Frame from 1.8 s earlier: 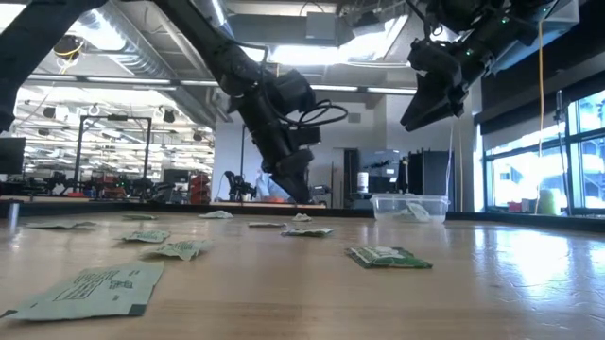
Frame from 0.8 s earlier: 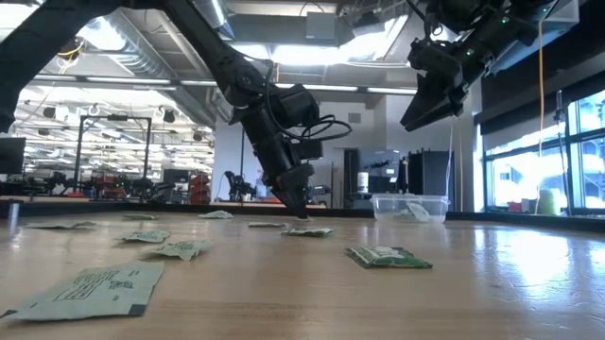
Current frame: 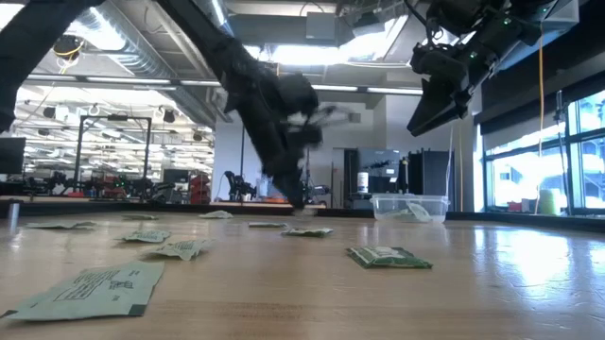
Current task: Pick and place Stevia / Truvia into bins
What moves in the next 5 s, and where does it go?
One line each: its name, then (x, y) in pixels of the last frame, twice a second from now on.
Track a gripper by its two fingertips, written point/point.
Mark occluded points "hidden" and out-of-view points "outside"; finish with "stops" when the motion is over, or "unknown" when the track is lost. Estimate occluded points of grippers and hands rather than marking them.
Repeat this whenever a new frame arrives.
pale green sweetener packet: (304, 212) (344, 116) (359, 67) (364, 80) (368, 92) (378, 118) (396, 173) (405, 201) (405, 208) stops
robot's left gripper: (305, 206)/(305, 206) (342, 111)/(342, 111) (353, 63)/(352, 62) (354, 59)/(354, 59) (355, 60)/(353, 57) (320, 135)/(318, 128) (309, 157)/(309, 154) (263, 174)/(264, 176) (242, 180)/(245, 182) (221, 203)/(224, 205) (219, 216)/(220, 218)
robot's right gripper: (409, 129)/(413, 134) (402, 102)/(394, 107) (381, 81)/(371, 76) (374, 75)/(369, 73) (373, 79)/(373, 79) (390, 118)/(390, 118) (405, 178)/(405, 178) (410, 194)/(412, 194) (410, 194)/(415, 194) stops

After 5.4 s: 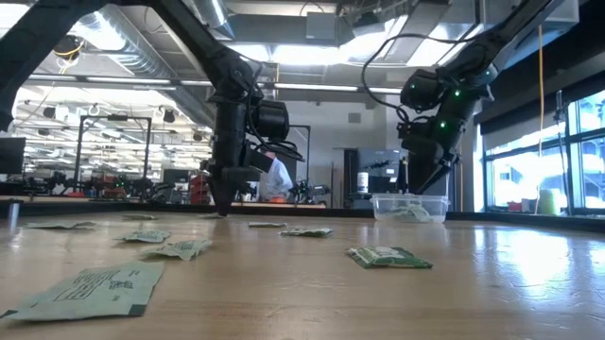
pale green sweetener packet: (215, 216) (215, 216) (214, 216) (221, 214) (248, 186) (291, 136) (322, 82) (338, 53) (347, 64) (362, 98) (377, 133)
robot's left gripper: (220, 218)/(220, 218) (218, 218)/(221, 220) (220, 219)/(220, 219) (226, 220)/(226, 220) (240, 193)/(240, 193) (319, 126)/(319, 126) (338, 66)/(338, 66) (347, 34)/(347, 34) (347, 35)/(347, 35) (329, 60)/(322, 57) (249, 105)/(247, 101)
robot's right gripper: (412, 190)/(419, 191) (416, 173)/(422, 174) (417, 172)/(423, 174) (420, 174)/(426, 175) (420, 174)/(426, 175) (379, 136)/(376, 142) (361, 102)/(351, 106) (353, 63)/(340, 67) (351, 59)/(344, 62) (351, 90)/(351, 91) (398, 140)/(398, 140)

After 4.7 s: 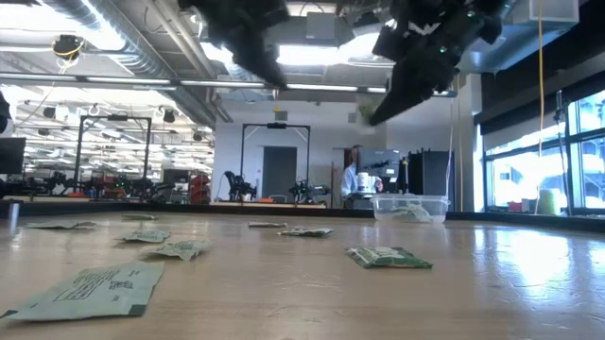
pale green sweetener packet: (368, 111) (383, 147) (398, 183) (405, 206) stops
pale green sweetener packet: (140, 217) (140, 217) (140, 217) (140, 217) (140, 217) (140, 217) (140, 217) (143, 216) (178, 192) (251, 134) (285, 101)
robot's left gripper: (283, 91)/(279, 89) (249, 106)/(247, 103) (248, 106)/(247, 103) (220, 149)/(220, 148) (177, 182)/(178, 183) (149, 204)/(151, 205) (151, 212)/(151, 213) (145, 221)/(145, 222) (166, 209)/(166, 209) (265, 142)/(264, 142) (291, 78)/(291, 77)
robot's right gripper: (372, 123)/(372, 123) (409, 162)/(409, 162) (416, 200)/(417, 200) (413, 192)/(419, 191) (407, 167)/(414, 167) (407, 167)/(414, 167) (407, 167)/(414, 167) (407, 167)/(414, 167) (394, 161)/(398, 164) (357, 113)/(348, 118) (322, 73)/(312, 72)

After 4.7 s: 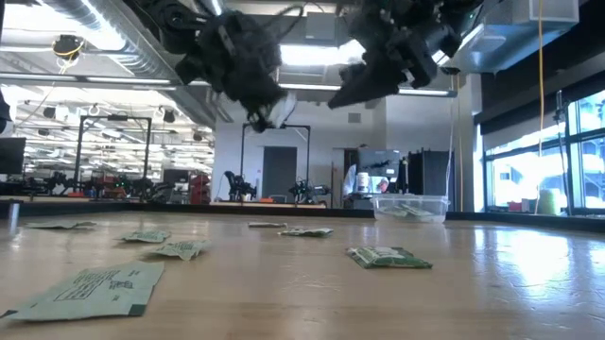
pale green sweetener packet: (281, 110) (288, 94) (296, 78) (301, 66) (302, 63) (301, 66) (313, 81) (375, 130) (402, 183) (406, 198) (410, 206)
robot's left gripper: (286, 96)/(285, 95) (292, 75)/(291, 75) (302, 54)/(301, 54) (303, 48)/(303, 47) (304, 47)/(303, 46) (303, 49)/(303, 48) (305, 66)/(300, 57) (284, 134)/(283, 129) (286, 132)/(285, 127) (286, 153)/(286, 149) (287, 180)/(287, 178)
robot's right gripper: (341, 102)/(332, 104) (315, 57)/(305, 55) (314, 50)/(304, 49) (317, 60)/(308, 58) (317, 63)/(310, 62) (312, 57)/(309, 57) (314, 68)/(314, 68) (380, 124)/(380, 124) (404, 174)/(404, 174) (407, 189)/(408, 189) (412, 187)/(417, 185)

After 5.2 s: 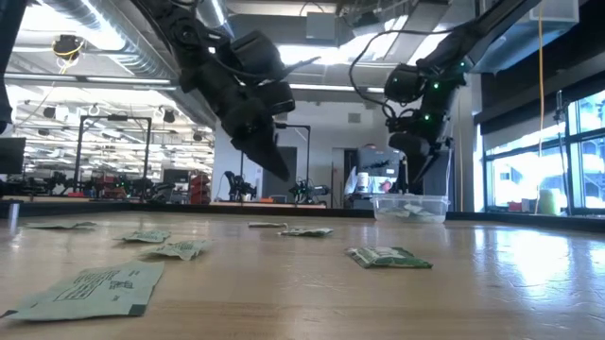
pale green sweetener packet: (268, 225) (268, 225) (268, 224) (272, 223) (285, 177) (293, 144) (300, 110) (302, 98) (300, 99) (311, 103) (331, 109)
robot's left gripper: (288, 179)/(287, 178) (277, 203)/(275, 204) (273, 227)/(271, 228) (272, 227)/(272, 228) (287, 175)/(287, 175) (309, 109)/(309, 109) (311, 92)/(311, 92) (305, 94)/(305, 94) stops
robot's right gripper: (410, 181)/(415, 180) (409, 176)/(414, 175) (409, 176)/(414, 175) (410, 176)/(415, 175) (356, 142)/(355, 147) (325, 112)/(324, 117) (319, 111)/(320, 114) (314, 102)/(315, 106) (311, 98)/(312, 101) (311, 98)/(311, 99) (313, 102)/(313, 102)

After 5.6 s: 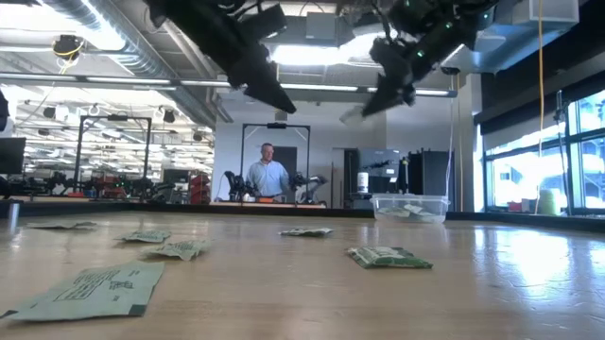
pale green sweetener packet: (354, 116) (385, 167) (393, 199) (391, 210) stops
pale green sweetener packet: (307, 232) (307, 232) (307, 232) (307, 232) (307, 232) (307, 232) (301, 231) (295, 230) (288, 229) (292, 224) (308, 162)
robot's left gripper: (292, 109)/(294, 111) (285, 116)/(284, 112) (282, 117)/(281, 112) (280, 121)/(280, 115) (295, 168)/(291, 164) (307, 212)/(303, 214) (298, 229)/(292, 232) (273, 239)/(272, 240) (270, 237)/(270, 237) (283, 215)/(283, 215) (297, 154)/(297, 154)
robot's right gripper: (364, 115)/(364, 115) (397, 161)/(397, 161) (403, 191)/(403, 191) (408, 183)/(413, 182) (401, 139)/(405, 140) (404, 137)/(409, 139) (404, 137)/(409, 139) (404, 137)/(409, 139) (400, 134)/(404, 137) (389, 118)/(389, 123) (387, 115)/(388, 120)

